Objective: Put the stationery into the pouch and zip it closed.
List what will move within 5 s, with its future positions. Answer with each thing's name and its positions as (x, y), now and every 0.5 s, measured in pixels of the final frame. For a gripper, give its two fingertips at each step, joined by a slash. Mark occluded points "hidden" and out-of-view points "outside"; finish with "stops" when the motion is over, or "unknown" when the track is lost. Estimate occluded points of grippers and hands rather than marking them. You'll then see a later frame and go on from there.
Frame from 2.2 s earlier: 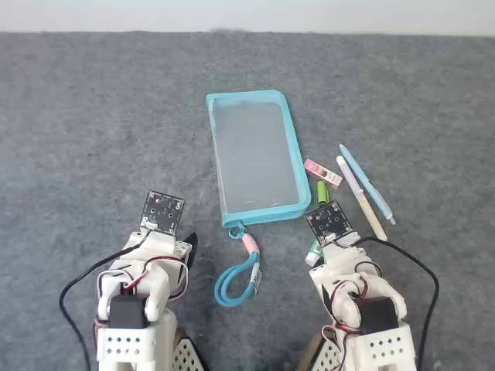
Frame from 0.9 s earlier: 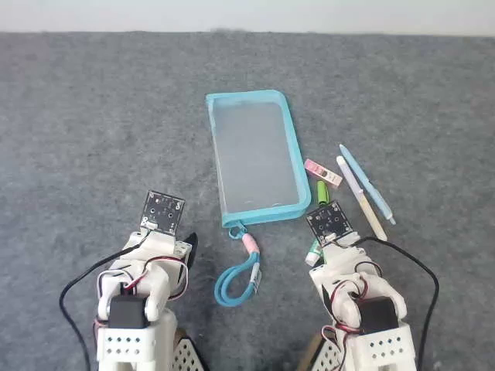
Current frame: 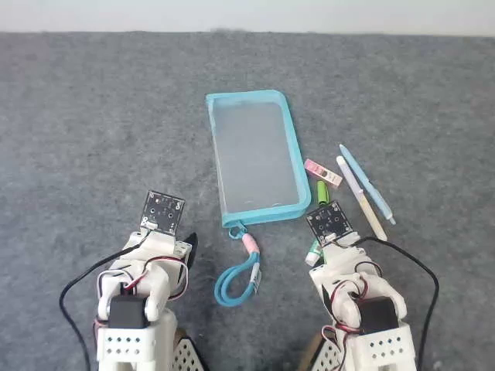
green and black marker: (328, 230) (334, 228) (353, 229) (299, 234) stops
right gripper: (323, 249)/(333, 244) (336, 244)/(346, 241) (350, 240)/(359, 237) (299, 222)/(313, 210) (248, 223)/(265, 209) (234, 237)/(251, 222) (238, 239)/(251, 228) (241, 237)/(247, 231) (241, 236)/(246, 231) (249, 225)/(254, 221) (259, 216)/(264, 211)

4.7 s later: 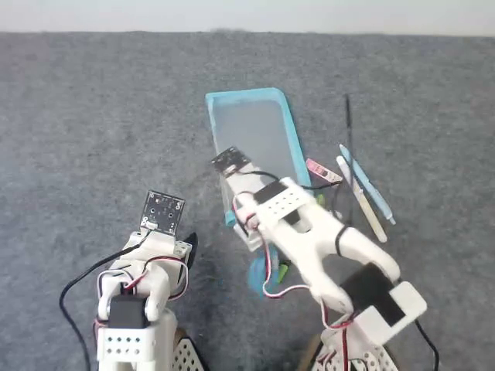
translucent blue zip pouch: (258, 155) (260, 151) (262, 149) (261, 151) (259, 155) (258, 158) (258, 160) (280, 176) (299, 192) (294, 192) (289, 193)
left gripper: (172, 230)/(194, 233) (172, 230)/(194, 233) (172, 231)/(194, 234) (174, 227)/(199, 231) (180, 214)/(213, 221) (187, 201)/(226, 211) (186, 192)/(230, 206) (170, 188)/(215, 195) (190, 193)/(231, 207) (195, 188)/(224, 200) (199, 183)/(216, 192)
right gripper: (252, 221)/(258, 216) (263, 213)/(269, 208) (267, 210)/(273, 206) (262, 215)/(267, 211) (260, 218)/(265, 213) (257, 222)/(263, 216) (254, 229)/(259, 223) (263, 239)/(268, 233) (255, 257)/(260, 250) stops

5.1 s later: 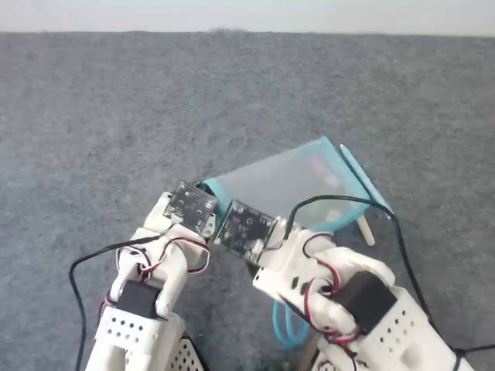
translucent blue zip pouch: (288, 193) (279, 183) (278, 180) (295, 200) (258, 178) (228, 160) (218, 158) (208, 157) stops
left gripper: (200, 182)/(214, 191) (195, 184)/(212, 194) (195, 190)/(221, 205) (208, 189)/(219, 198) (182, 184)/(191, 188) (162, 182)/(172, 185) (155, 183)/(165, 186) (149, 184)/(158, 187) stops
right gripper: (257, 255)/(261, 249) (258, 251)/(262, 245) (256, 254)/(260, 248) (262, 271)/(266, 265) (271, 251)/(278, 243) (289, 229)/(300, 220) (312, 214)/(328, 206) (336, 200)/(355, 192) (349, 195)/(369, 187) (359, 193)/(379, 186) (370, 194)/(383, 188)

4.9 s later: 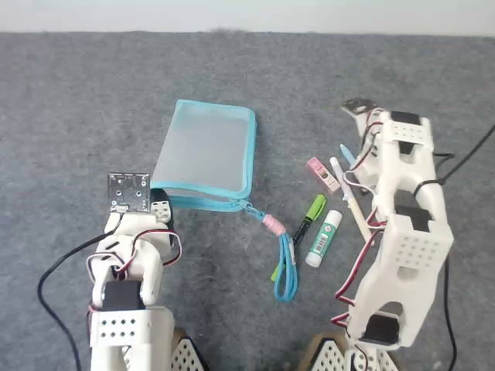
translucent blue zip pouch: (207, 155) (207, 155) (207, 155) (212, 153) (224, 150) (240, 152) (243, 151) (236, 150) (235, 154) (217, 152) (206, 151)
light blue pen: (369, 184) (383, 192) (341, 190) (300, 210) (274, 241) (274, 228) (276, 207) hidden (237, 175) (234, 165) (232, 152)
left gripper: (148, 185)/(157, 189) (148, 185)/(157, 189) (150, 185)/(159, 189) (158, 185)/(167, 188) (178, 184)/(185, 188) (197, 187)/(204, 192) (206, 187)/(212, 193) (206, 186)/(212, 193) (193, 187)/(200, 192) (168, 185)/(174, 189) (157, 184)/(164, 188)
right gripper: (367, 193)/(382, 187) (379, 196)/(389, 194) (338, 195)/(347, 192) (298, 215)/(306, 211) (273, 247)/(281, 241) (273, 234)/(281, 228) (265, 201)/(273, 196) (248, 183)/(261, 174) (270, 194)/(289, 182) (302, 212)/(321, 202) (299, 215)/(319, 206)

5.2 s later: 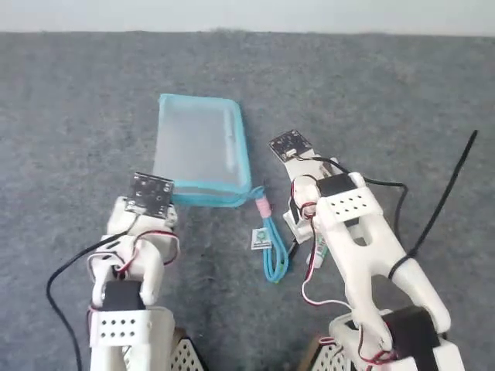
translucent blue zip pouch: (201, 151) (183, 148) (183, 148) (183, 148) (183, 148) (184, 148) (188, 147) stops
light blue pen: (230, 147) (214, 148) (214, 148) (214, 148) (214, 148) (215, 148) (217, 147) stops
lilac and cream pen: (352, 201) hidden hidden hidden (350, 202) (347, 204) (348, 205) (303, 207) (292, 207) (282, 207) (265, 200)
left gripper: (153, 184)/(159, 188) (135, 178)/(141, 181) (135, 178)/(141, 181) (135, 178)/(141, 181) (135, 178)/(141, 181) (136, 178)/(142, 181) (141, 178)/(148, 181) (144, 178)/(150, 181) stops
right gripper: (299, 216)/(318, 207) (319, 202)/(339, 195) (330, 205)/(350, 198) (338, 219)/(360, 210) (354, 235)/(370, 224) (356, 237)/(366, 230) (361, 228)/(369, 222) (319, 230)/(327, 224) (310, 229)/(317, 222) (302, 227)/(308, 220) (284, 216)/(290, 209)

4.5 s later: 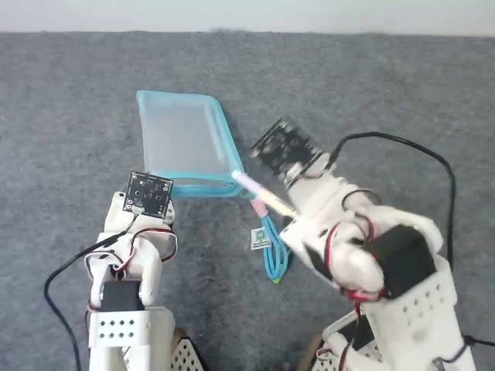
translucent blue zip pouch: (189, 145) (189, 145) (189, 145) (189, 145) (189, 144) (199, 146) (210, 148) (215, 150) (210, 150) stops
light blue pen: (217, 143) (217, 143) (217, 144) (217, 144) (219, 142) (227, 143) (236, 144) (241, 146) (238, 146) stops
lilac and cream pen: (282, 207) (265, 200) (249, 194) (227, 185) (218, 167) (223, 161) (231, 159) (234, 158) (230, 157) stops
left gripper: (147, 179)/(153, 182) (147, 179)/(153, 182) (148, 179)/(154, 182) (148, 179)/(154, 182) (159, 175)/(165, 180) (169, 179)/(175, 184) (180, 184)/(185, 189) (173, 184)/(178, 189) (164, 184)/(171, 188) stops
right gripper: (302, 227)/(308, 220) (284, 216)/(290, 209) (266, 204)/(272, 197) (245, 205)/(251, 198) (232, 196)/(248, 188) (255, 198)/(274, 189) (288, 202)/(308, 194) (316, 205)/(336, 198) (320, 211)/(339, 204) (317, 210)/(335, 204) (300, 199)/(320, 193)

